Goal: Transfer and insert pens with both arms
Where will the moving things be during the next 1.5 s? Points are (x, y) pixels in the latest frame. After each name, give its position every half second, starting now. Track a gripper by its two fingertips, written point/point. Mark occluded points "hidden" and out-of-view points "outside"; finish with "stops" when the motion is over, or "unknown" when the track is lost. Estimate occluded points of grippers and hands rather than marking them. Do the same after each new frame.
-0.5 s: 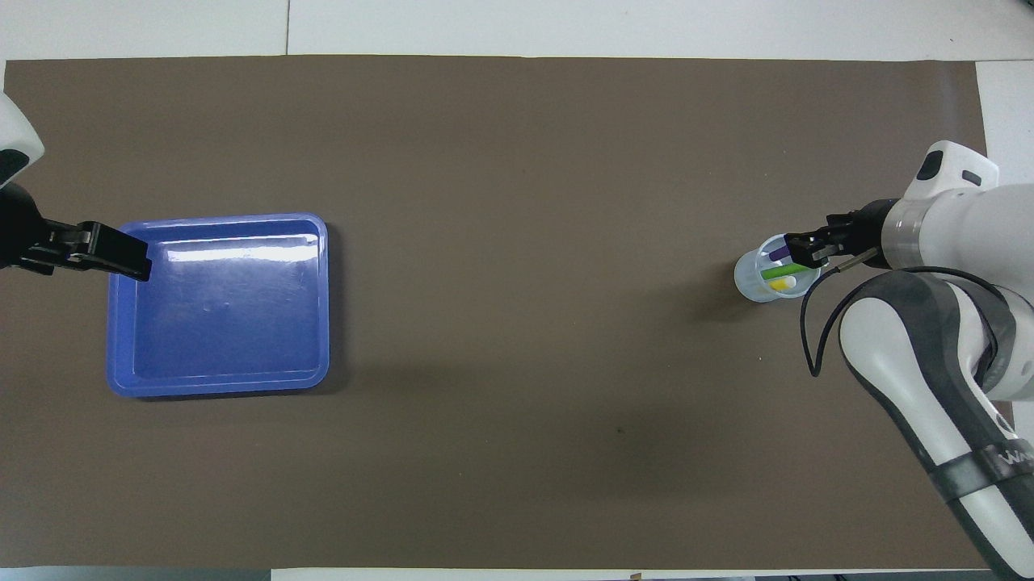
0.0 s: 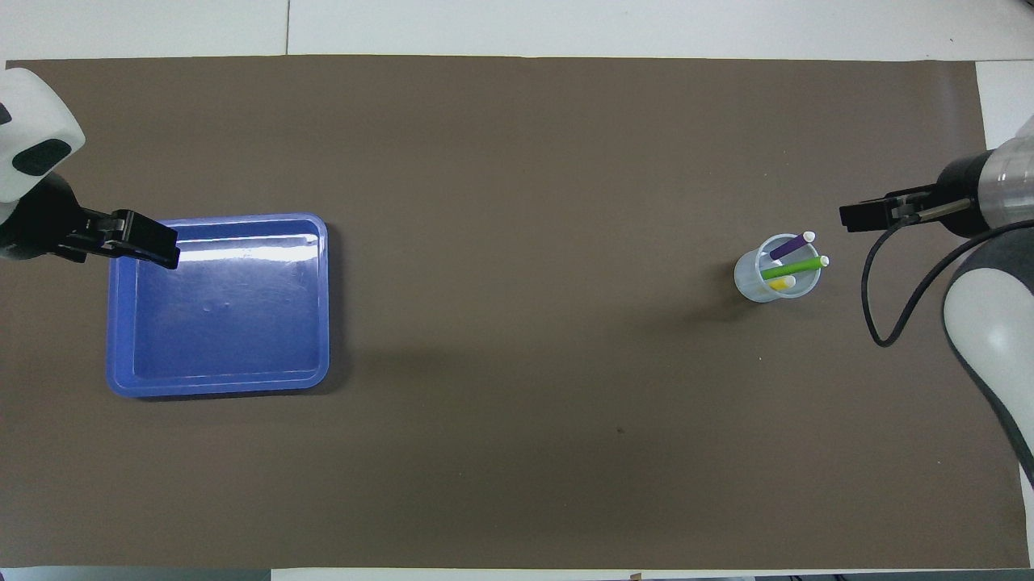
robot's right gripper: (925, 196)/(849, 214) (974, 219)/(880, 227) (976, 238)/(881, 237) (974, 240)/(879, 239)

